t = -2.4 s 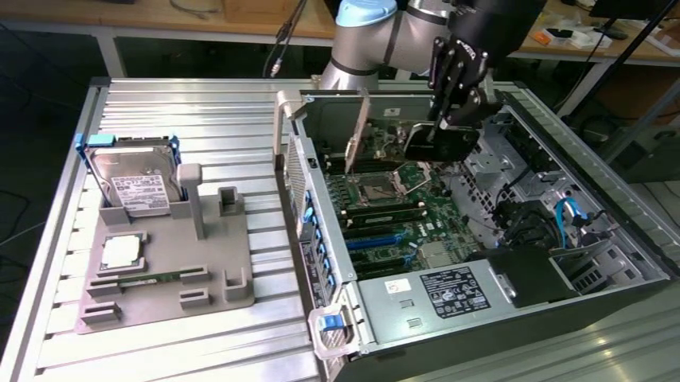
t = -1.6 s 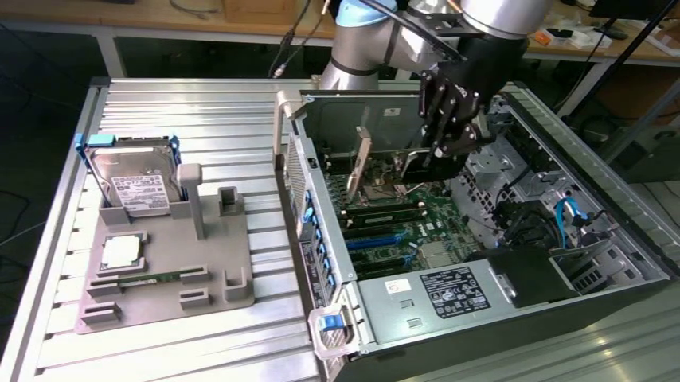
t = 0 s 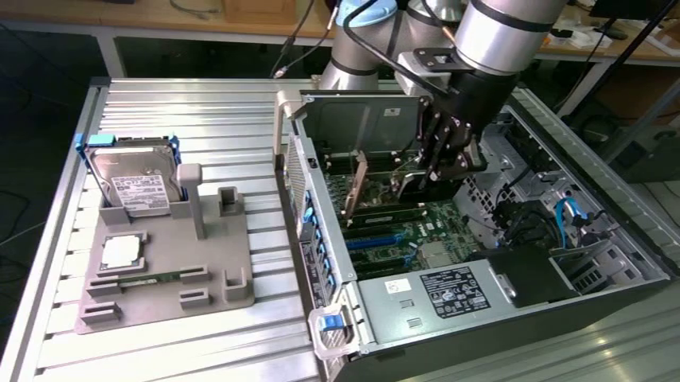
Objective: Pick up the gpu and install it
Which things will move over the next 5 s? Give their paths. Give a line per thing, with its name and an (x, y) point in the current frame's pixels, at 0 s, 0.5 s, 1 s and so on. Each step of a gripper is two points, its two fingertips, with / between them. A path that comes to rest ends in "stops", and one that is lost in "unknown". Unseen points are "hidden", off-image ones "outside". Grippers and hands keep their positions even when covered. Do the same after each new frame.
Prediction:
graphics card: (399, 190) (398, 194) (396, 198) (395, 202) (393, 207) (391, 211) (389, 213) (387, 216) (383, 219) stops
gripper: (422, 175)/(427, 184) (420, 179)/(425, 189) (418, 185)/(423, 194) (418, 190)/(423, 200) (414, 195)/(418, 204) (410, 197)/(414, 207) (409, 200)/(413, 210) (405, 202)/(409, 212) (402, 205)/(406, 215) stops

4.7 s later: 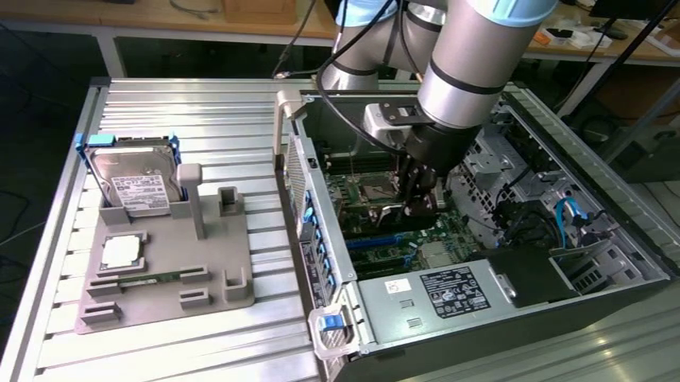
gripper: (401, 206)/(405, 216) (400, 207)/(404, 216) (399, 208)/(403, 218) (399, 210)/(403, 220) (400, 213)/(403, 223) (397, 214)/(401, 224) (394, 215)/(398, 225) stops

